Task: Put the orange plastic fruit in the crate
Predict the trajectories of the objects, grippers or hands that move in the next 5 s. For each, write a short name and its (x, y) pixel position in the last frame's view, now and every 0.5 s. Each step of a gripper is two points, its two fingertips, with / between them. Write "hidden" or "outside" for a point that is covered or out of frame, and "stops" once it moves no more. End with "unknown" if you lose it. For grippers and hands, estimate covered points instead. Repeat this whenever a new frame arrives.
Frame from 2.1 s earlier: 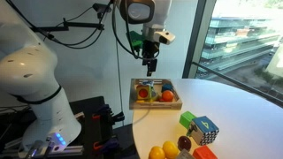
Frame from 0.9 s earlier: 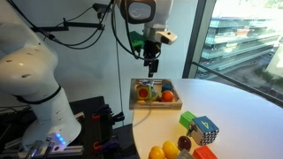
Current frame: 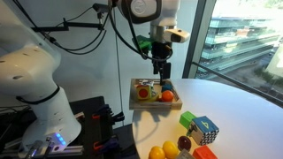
yellow-orange plastic fruit: (157, 154) (157, 154) (157, 154) (157, 154) (157, 154) (157, 154) (157, 154) (157, 154) (157, 154) (157, 154) (159, 146)
gripper: (161, 85)/(155, 75) (165, 100)/(159, 88) (158, 112)/(153, 98) (158, 112)/(153, 98) (157, 115)/(154, 100) (157, 125)/(154, 108) (158, 138)/(155, 119) (155, 153)/(153, 132) outside/(153, 139) outside/(155, 145) outside/(156, 147)

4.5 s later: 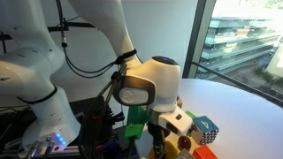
yellow-orange plastic fruit: (157, 154) (159, 145) (161, 137) (162, 124) (164, 110) (165, 96) (160, 94) (159, 94) (160, 94) (161, 93) (162, 91)
gripper: outside/(155, 146) outside/(156, 147) (161, 145)/(158, 131) (165, 124)/(162, 113) (169, 107)/(166, 99) (166, 98)/(163, 92) (161, 96)/(158, 90) (160, 96)/(157, 91) (160, 97)/(157, 91) (162, 96)/(159, 90) (163, 93)/(160, 87)

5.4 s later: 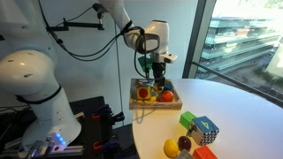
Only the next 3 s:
yellow-orange plastic fruit: (159, 88) (160, 94) (161, 96) stops
gripper: (159, 90)/(157, 85) (158, 93)/(154, 85) (155, 91)/(151, 83) (152, 87)/(147, 79) (152, 80)/(146, 73) (152, 72)/(146, 66) (147, 67)/(142, 61)

